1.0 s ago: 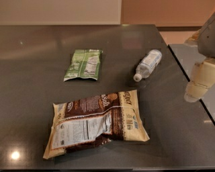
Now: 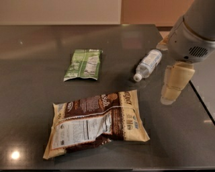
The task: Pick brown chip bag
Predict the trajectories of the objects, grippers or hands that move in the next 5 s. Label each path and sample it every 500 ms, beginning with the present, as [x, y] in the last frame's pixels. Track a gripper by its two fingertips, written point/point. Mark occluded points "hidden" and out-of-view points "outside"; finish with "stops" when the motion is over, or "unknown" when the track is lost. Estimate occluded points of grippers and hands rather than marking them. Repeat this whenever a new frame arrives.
brown chip bag: [95, 122] [95, 122] [95, 122] [95, 122] [94, 123] [94, 124] [91, 125] [90, 120] [97, 112] [99, 98] [101, 88]
robot gripper: [166, 102]/[158, 47] [151, 114]/[142, 60] [137, 125]/[126, 73] [126, 133]/[115, 85] [121, 134]/[114, 94] [117, 134]/[112, 104] [114, 128]/[112, 117] [114, 116]/[113, 111] [118, 104]/[116, 100] [122, 91]/[119, 87] [124, 80]/[121, 76]

